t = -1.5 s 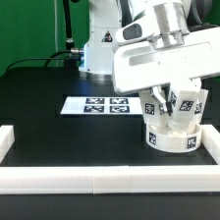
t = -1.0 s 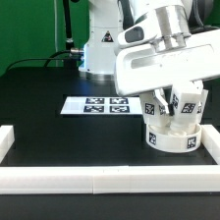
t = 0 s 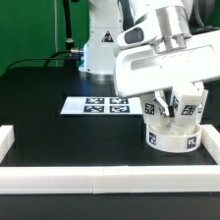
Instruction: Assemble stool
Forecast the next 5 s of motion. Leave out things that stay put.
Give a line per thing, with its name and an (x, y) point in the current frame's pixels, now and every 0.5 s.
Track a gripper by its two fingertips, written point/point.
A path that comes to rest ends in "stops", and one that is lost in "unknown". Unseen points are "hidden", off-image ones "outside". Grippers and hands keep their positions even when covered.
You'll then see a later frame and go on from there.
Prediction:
white tagged stool leg: (186, 109) (187, 111) (189, 112) (184, 112) (177, 112) (176, 112) (170, 112) stops
white tagged stool leg: (194, 108) (192, 107) (190, 106) stops
gripper: (174, 116)/(192, 112) (174, 119)/(192, 115) (177, 120)/(195, 116) (177, 120)/(195, 116) (168, 123)/(203, 114) (153, 114)/(191, 107) (148, 99)/(186, 93) (153, 95)/(191, 88) (152, 94)/(188, 84) (152, 94)/(185, 83) (152, 94)/(182, 81)

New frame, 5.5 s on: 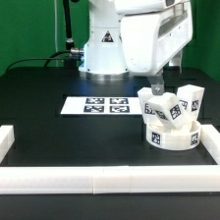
gripper: (161, 92)/(173, 78) (168, 91)/(161, 79) (172, 94)/(156, 83) (174, 98)/(154, 87) (175, 101)/(151, 90) (174, 104)/(150, 93) (176, 110)/(152, 97) (171, 107)/(157, 100) (171, 105)/(160, 99) (171, 106)/(162, 99) (171, 106)/(163, 99)

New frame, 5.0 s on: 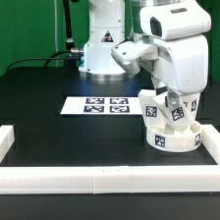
round white stool seat: (174, 136) (175, 137) (176, 141) (178, 142) (181, 147) stops
white tagged stool leg: (175, 113) (176, 113) (184, 114) (187, 115) (198, 115) (199, 115) (200, 115) (201, 115) stops
white tagged stool leg: (153, 111) (154, 112) (158, 118) (161, 120) (175, 129) stops
white tagged stool leg: (188, 106) (187, 106) (181, 107) (178, 108) (165, 112) stops
gripper: (171, 106)/(163, 99) (171, 105)/(167, 98) (179, 105)/(176, 98) (178, 105)/(178, 98) (189, 104)/(199, 97) (188, 105)/(205, 99) (189, 103)/(209, 100) (183, 102)/(216, 96) (178, 88)/(218, 80) (184, 89)/(207, 78) (194, 90)/(197, 79)

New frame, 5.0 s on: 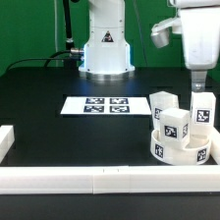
white tagged stool leg: (175, 129) (175, 129) (175, 129) (175, 129) (175, 129) (175, 129) (175, 129) (174, 129) (171, 128) (172, 128) (179, 127)
white tagged stool leg: (165, 112) (165, 112) (165, 112) (165, 112) (165, 112) (165, 112) (165, 112) (165, 112) (164, 111) (163, 111) (160, 111)
gripper: (194, 90)/(197, 79) (205, 90)/(188, 80) (213, 89)/(177, 83) (218, 93)/(177, 89) outside/(181, 92) outside/(185, 102) outside/(189, 105) (214, 109)/(193, 106) (212, 111)/(193, 106) (209, 111)/(198, 105) (202, 111)/(202, 104)

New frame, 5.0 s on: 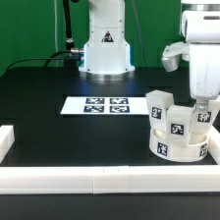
round white stool seat: (179, 145) (178, 142) (177, 140) stops
white tagged stool leg: (205, 116) (203, 116) (201, 115) stops
white tagged stool leg: (179, 127) (173, 124) (169, 122) stops
white tagged stool leg: (160, 111) (162, 109) (163, 107) stops
gripper: (202, 111)/(202, 104) (199, 111)/(207, 105) (192, 108)/(208, 104) (187, 105)/(214, 98) (187, 93)/(216, 85) (210, 93)/(213, 84) (218, 94)/(204, 85) outside/(199, 86) outside/(194, 86) outside/(190, 91) outside/(188, 98)

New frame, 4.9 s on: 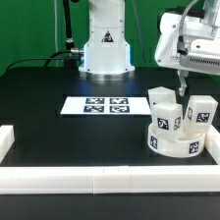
round white stool seat: (176, 141) (176, 141) (175, 140) (175, 138) (175, 137) stops
white tagged stool leg: (200, 116) (200, 116) (199, 116) (196, 115) (194, 114) (191, 113) (190, 112) (191, 112) (193, 112) stops
white tagged stool leg: (168, 122) (168, 122) (166, 122) (165, 119) (163, 116) (159, 113) (159, 115) (161, 116) (166, 118) (167, 118) (168, 118)
white tagged stool leg: (163, 107) (163, 107) (163, 107) (166, 105) (169, 104) (171, 103) (169, 103) (167, 104) (163, 105) (162, 105) (161, 104)
gripper: outside/(189, 97) outside/(184, 100) (211, 105)/(191, 102) (209, 107)/(192, 99) (207, 107)/(194, 99) (197, 106)/(196, 99) (193, 106)/(199, 99) (188, 105)/(202, 100) (188, 104)/(205, 101) (185, 101)/(205, 101) (187, 100)/(206, 101)

